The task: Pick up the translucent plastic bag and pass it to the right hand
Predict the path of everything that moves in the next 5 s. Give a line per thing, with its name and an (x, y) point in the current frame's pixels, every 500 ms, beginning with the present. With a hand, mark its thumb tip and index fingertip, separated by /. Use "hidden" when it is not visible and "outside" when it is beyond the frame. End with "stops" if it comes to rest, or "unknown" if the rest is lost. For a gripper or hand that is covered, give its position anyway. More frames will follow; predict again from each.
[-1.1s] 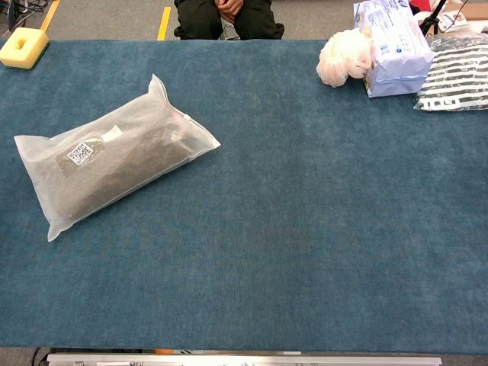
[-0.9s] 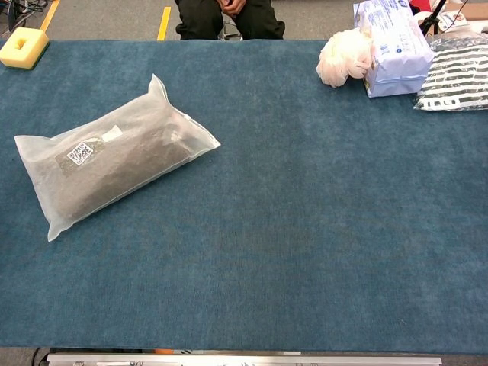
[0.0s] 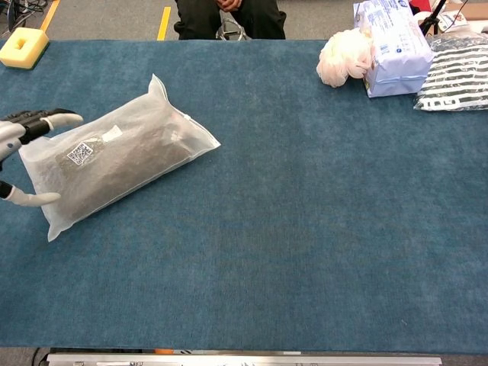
translucent plastic bag: (113, 156) (113, 156) (111, 137) (110, 139) (110, 139) (118, 136) (111, 131) (120, 120) (148, 107) (173, 105) (176, 112)
left robot hand: (59, 196)/(82, 119) (84, 210)/(108, 142) (56, 168)/(72, 101) (62, 170)/(79, 108) (72, 169)/(91, 111) (84, 159)/(85, 114) (93, 150)/(84, 117) (98, 132)/(94, 89) (112, 116)/(113, 63) (133, 112)/(135, 53) (139, 114)/(145, 59)
right robot hand: outside outside outside outside outside outside outside (455, 128)/(423, 30) (374, 137)/(330, 19) (299, 140)/(243, 28) (260, 133)/(215, 43)

